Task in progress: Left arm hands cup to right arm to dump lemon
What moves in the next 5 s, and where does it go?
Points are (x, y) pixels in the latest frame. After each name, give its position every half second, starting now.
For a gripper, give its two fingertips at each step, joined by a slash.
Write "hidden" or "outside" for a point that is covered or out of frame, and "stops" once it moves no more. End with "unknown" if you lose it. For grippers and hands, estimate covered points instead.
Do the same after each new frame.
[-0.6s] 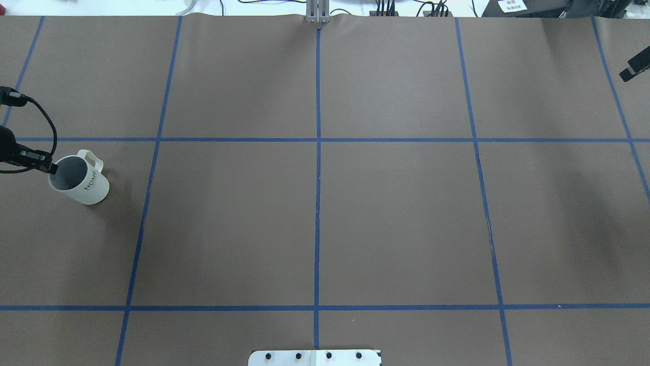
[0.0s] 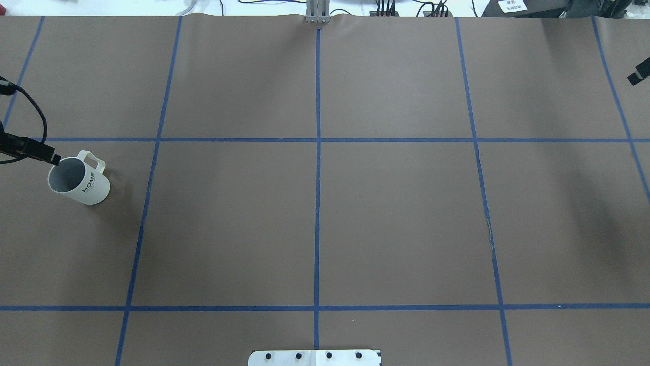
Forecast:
robot's left gripper: (21, 152)/(55, 160) outside outside outside outside outside outside stops
robot's right gripper: (633, 81)/outside outside outside outside outside outside outside stops

